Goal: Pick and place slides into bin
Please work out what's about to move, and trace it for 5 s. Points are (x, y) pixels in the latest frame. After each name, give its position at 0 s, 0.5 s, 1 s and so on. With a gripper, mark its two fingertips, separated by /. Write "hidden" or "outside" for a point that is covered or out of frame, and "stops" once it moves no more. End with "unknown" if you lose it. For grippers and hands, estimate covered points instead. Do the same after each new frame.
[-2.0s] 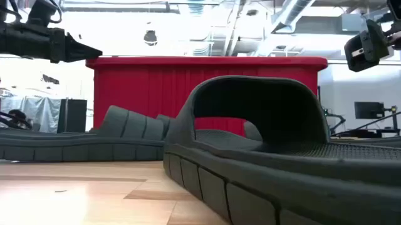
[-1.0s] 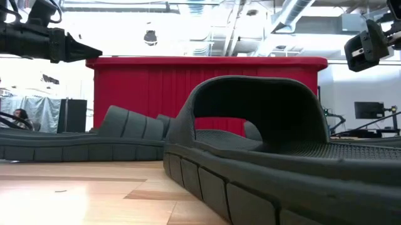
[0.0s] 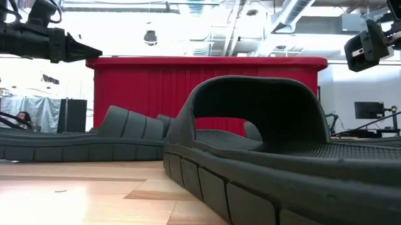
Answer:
robot's left gripper: (100, 58)/(103, 59) (101, 55)/(103, 58) (102, 56)/(103, 59) (103, 41)/(103, 38) outside (98, 25)/(96, 12) (96, 3)/outside (92, 29)/(89, 17) (86, 56)/(91, 43) (100, 90)/(108, 81) (94, 115)/(103, 109)

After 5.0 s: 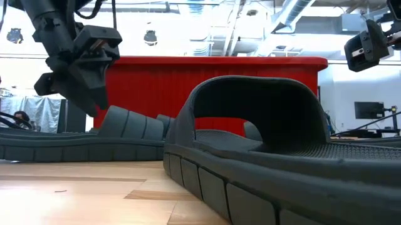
black slide sandal: (97, 139) (97, 139) (98, 139) (101, 139) (104, 139) (110, 138) (123, 138) (136, 141) (129, 142) (139, 100) (163, 29)
black slide sandal: (285, 156) (285, 156) (285, 156) (285, 156) (285, 156) (285, 156) (284, 156) (287, 156) (292, 154) stops
black slide sandal: (276, 139) (276, 139) (276, 139) (276, 139) (276, 139) (277, 139) (280, 139) (287, 139) stops
robot's left gripper: (94, 115)/(103, 109) (83, 110)/(86, 101) (113, 96)/(107, 94) (121, 107)/(105, 112) (134, 106)/(122, 115) (142, 103)/(129, 111) (151, 102)/(148, 104) (166, 120)/(166, 120) (159, 109)/(159, 109) (155, 93)/(155, 93) (165, 6)/(165, 6)

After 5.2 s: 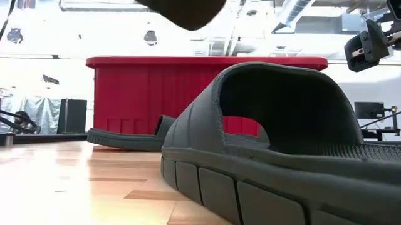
black slide sandal: (172, 1) (187, 1) hidden hidden (188, 19) (189, 48) (187, 60) hidden hidden hidden hidden
robot's left gripper: outside outside outside outside (183, 9)/(183, 9) (189, 45)/(189, 45) (189, 65)/(189, 65) (189, 85)/(189, 85) (184, 92)/(184, 92) (184, 93)/(184, 93) (181, 97)/(181, 97)

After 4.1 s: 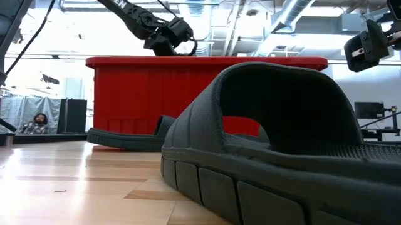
robot's left gripper: (185, 92)/(185, 92) (184, 94)/(184, 94) (182, 98)/(182, 98) (182, 98)/(182, 98) (180, 100)/(180, 101) (180, 100)/(180, 101) (182, 97)/(182, 98) (189, 64)/(190, 65) (190, 23)/(190, 21) (192, 9)/(191, 5) (189, 2)/outside

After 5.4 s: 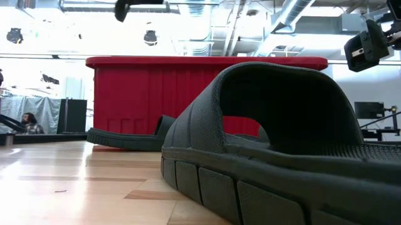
robot's left gripper: (163, 1)/(163, 0) (143, 16)/(143, 15) (115, 39)/(115, 38) (110, 49)/(110, 49) (115, 64)/(116, 63) (122, 92)/(126, 86) (157, 100)/(168, 88) (159, 102)/(171, 91) (155, 106)/(167, 97) (159, 101)/(171, 92) (170, 111)/(183, 101)

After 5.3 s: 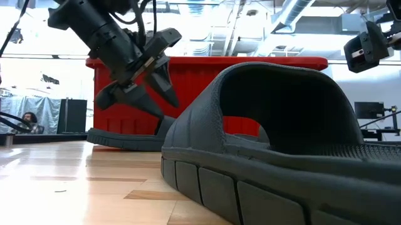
black slide sandal: (149, 137) (150, 137) (151, 137) (151, 137) (147, 127) (143, 92) (150, 26) (154, 15) (166, 2) (162, 9) (160, 31)
robot's left gripper: (163, 116)/(176, 108) (156, 121)/(169, 113) (164, 118)/(176, 112) (170, 134)/(183, 127) (179, 131)/(179, 130) (185, 69)/(185, 69) outside outside outside outside (179, 32)/(179, 32)

